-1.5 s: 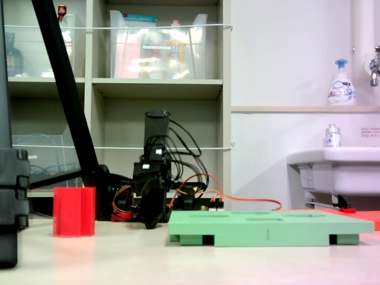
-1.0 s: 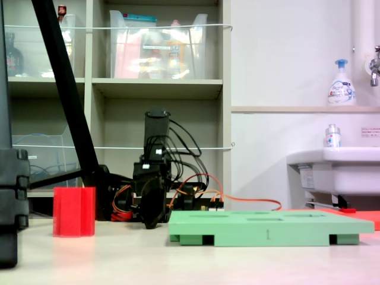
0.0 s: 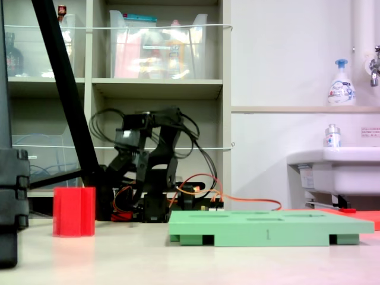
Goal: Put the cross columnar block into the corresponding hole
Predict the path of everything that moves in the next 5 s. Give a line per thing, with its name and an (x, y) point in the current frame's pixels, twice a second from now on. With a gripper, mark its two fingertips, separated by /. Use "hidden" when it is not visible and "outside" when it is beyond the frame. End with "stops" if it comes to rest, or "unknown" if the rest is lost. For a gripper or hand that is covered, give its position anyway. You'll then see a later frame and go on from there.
red cross-shaped block: (74, 212) (74, 212) (74, 212) (74, 212) (76, 211) (88, 195) (152, 177) (246, 166) (279, 180) (291, 186) (296, 189)
gripper: (134, 221)/(124, 211) (128, 181)/(108, 171) (119, 191)/(90, 187) (115, 202)/(84, 206) (108, 213)/(85, 217) (111, 205)/(89, 207) (145, 171)/(144, 159) (224, 169)/(254, 154) (262, 185)/(300, 170) (270, 192)/(308, 175) (281, 196)/(318, 176)

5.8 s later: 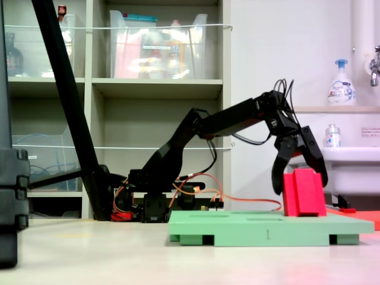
gripper: (286, 212)/(325, 195) (286, 213)/(325, 196) (287, 214)/(325, 195) (289, 217)/(327, 198) (293, 207)/(331, 187) (289, 196)/(327, 176) (288, 210)/(327, 194) (285, 214)/(325, 198) (290, 215)/(328, 194) (291, 198)/(327, 175) (280, 189)/(317, 170)

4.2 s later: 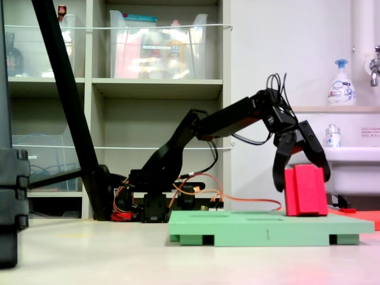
gripper: (290, 215)/(328, 195) (287, 182)/(323, 158) (280, 197)/(319, 180) (287, 203)/(325, 183) (285, 197)/(322, 175) (293, 197)/(329, 172) (297, 197)/(333, 171) (291, 198)/(327, 173) (292, 210)/(330, 187) stops

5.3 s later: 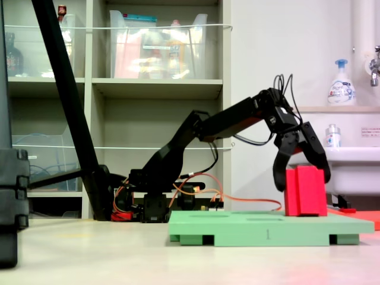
red cross-shaped block: (306, 192) (304, 192) (304, 192) (303, 189) (304, 197) (304, 207) (304, 211) stops
gripper: (293, 205)/(331, 184) (288, 207)/(326, 187) (289, 204)/(327, 183) (288, 198)/(326, 177) (287, 209)/(326, 191) (289, 216)/(328, 198) (284, 226)/(327, 207) (234, 137)/(273, 89) (144, 107)/(142, 58) (146, 246)/(142, 215) (150, 253)/(147, 229)

